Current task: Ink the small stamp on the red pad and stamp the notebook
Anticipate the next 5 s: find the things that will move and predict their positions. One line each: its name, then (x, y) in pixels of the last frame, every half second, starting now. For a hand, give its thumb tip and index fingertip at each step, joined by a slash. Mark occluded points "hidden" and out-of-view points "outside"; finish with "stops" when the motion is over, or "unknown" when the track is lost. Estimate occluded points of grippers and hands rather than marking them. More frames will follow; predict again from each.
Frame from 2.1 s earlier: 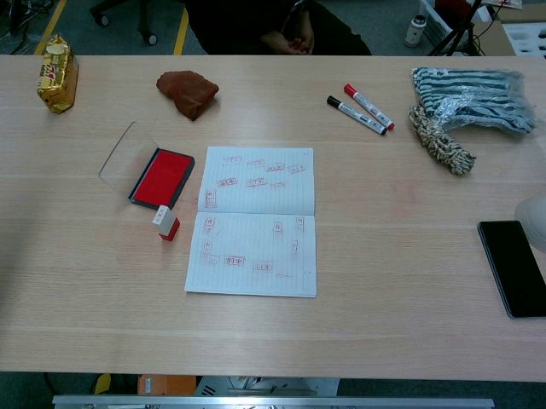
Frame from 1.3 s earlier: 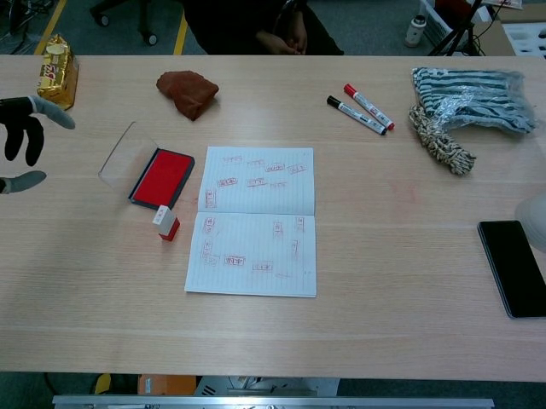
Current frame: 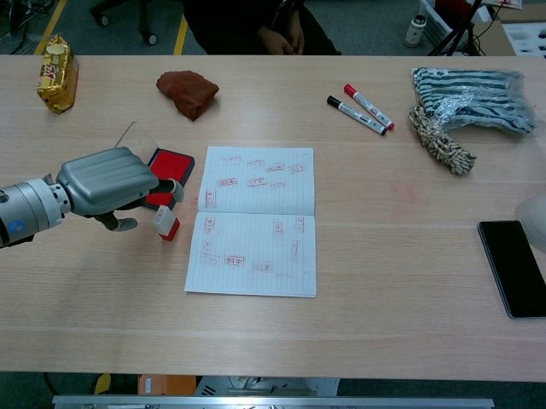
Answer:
small white and red stamp: (166, 223) (166, 223) (160, 222) (155, 222) (154, 223) (154, 225) (153, 227) (151, 228) (153, 224) (156, 208) (159, 183)
robot hand: (136, 222)/(179, 200) (135, 230)/(174, 211) (126, 228)/(162, 212) (127, 227)/(157, 213) (136, 229)/(157, 217) (140, 231)/(159, 220) (141, 230)/(157, 221) (145, 228)/(155, 223) (145, 223)/(154, 219) (146, 207)/(156, 203) (150, 184)/(160, 179)

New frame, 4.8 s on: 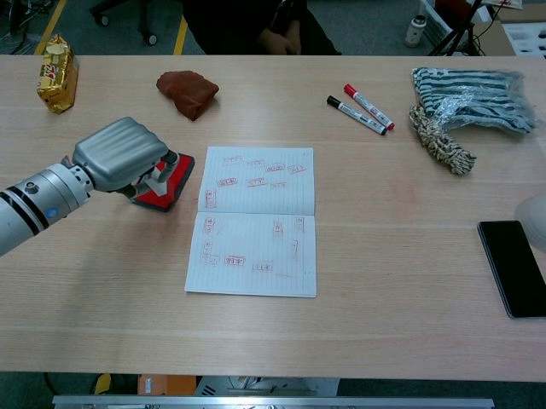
small white and red stamp: (159, 185) (161, 180) (163, 178) (165, 178) (164, 174) (167, 177) (197, 202) (224, 227) (229, 237) stops
robot hand: (149, 186)/(160, 181) (151, 180)/(161, 175) (153, 178)/(164, 174) (155, 178)/(166, 174) (155, 173)/(166, 169) (156, 176)/(167, 172) (186, 200)/(199, 196) (214, 225)/(228, 220) (220, 235)/(234, 231) stops

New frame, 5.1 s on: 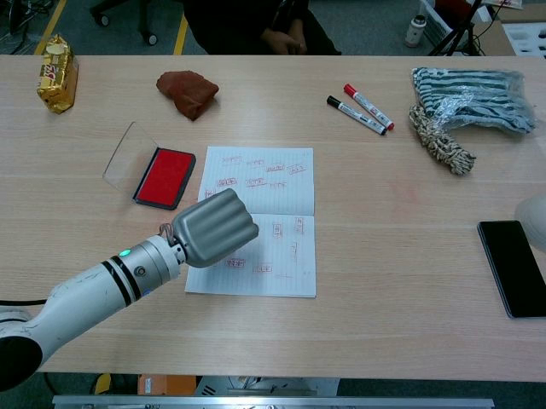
small white and red stamp: (227, 235) (216, 214) (239, 233) (241, 236) (243, 240) (242, 240) (234, 228) (233, 217) (249, 238) (254, 239) (256, 242)
robot hand: (218, 233)/(231, 228) (206, 210)/(220, 205) (229, 231)/(243, 227) (231, 233)/(245, 229) (234, 238)/(247, 234) (234, 238)/(247, 234) (225, 225)/(239, 221) (223, 213)/(237, 209) (240, 237)/(254, 232) (245, 236)/(258, 232) (247, 241)/(260, 237)

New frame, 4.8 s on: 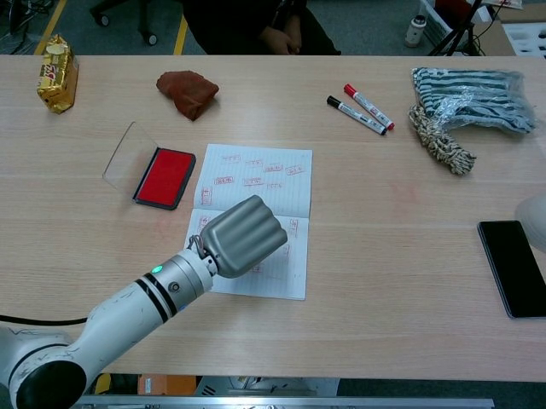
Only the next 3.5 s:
small white and red stamp: (254, 242) (258, 243) (253, 239) (209, 193) (172, 202) (149, 212) (149, 217) (148, 216)
robot hand: (245, 240)/(258, 236) (249, 242)/(263, 238) (243, 236)/(257, 232) (198, 189)/(212, 184) (160, 200)/(174, 195) (138, 210)/(151, 205) (137, 215)/(150, 210) (136, 215)/(149, 209)

